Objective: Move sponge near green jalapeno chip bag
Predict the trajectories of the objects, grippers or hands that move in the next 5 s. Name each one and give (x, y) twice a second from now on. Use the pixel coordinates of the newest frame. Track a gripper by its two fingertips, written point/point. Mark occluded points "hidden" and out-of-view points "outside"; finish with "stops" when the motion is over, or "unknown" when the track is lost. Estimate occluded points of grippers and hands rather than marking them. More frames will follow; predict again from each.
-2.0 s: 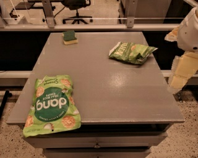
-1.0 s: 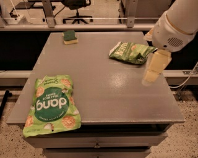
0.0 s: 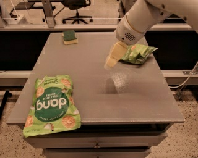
green and yellow sponge: (70, 37) (70, 37) (70, 37) (70, 37) (70, 37) (70, 37) (70, 37) (70, 37) (71, 35) (74, 33) (84, 32)
robot gripper with yellow fingers: (107, 68)/(108, 60) (98, 59)/(99, 52) (87, 46)/(88, 41) (78, 42)/(79, 38) (71, 41)/(73, 36) (68, 42)/(71, 37) (65, 43)/(68, 38) (66, 43)/(68, 38) (67, 41)/(70, 38) (71, 38)/(73, 34) (81, 37)/(83, 34)

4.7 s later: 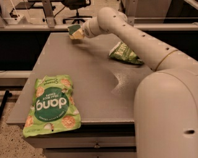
green and yellow sponge: (75, 32) (88, 32) (105, 39) (117, 47) (120, 51) (113, 49) (104, 49) (97, 52) (97, 56) (101, 56) (106, 57)
robot gripper with yellow fingers: (72, 36)/(75, 33) (85, 37)/(88, 34) (101, 44)/(103, 41) (113, 52)/(115, 49) (117, 58)/(119, 54) (111, 56)/(113, 52) (103, 56)/(105, 52) (96, 58)/(98, 54) (97, 61)/(99, 58) (101, 64)/(103, 60) (105, 65)/(107, 61)

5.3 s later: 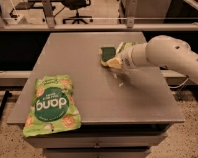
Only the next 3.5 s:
robot gripper with yellow fingers: (107, 64)/(109, 60) (105, 66)/(108, 61) (104, 68)/(107, 62) (105, 68)/(108, 61) (113, 62)/(116, 56) (122, 57)/(124, 52) (128, 45)/(130, 41) (144, 16)/(145, 11)

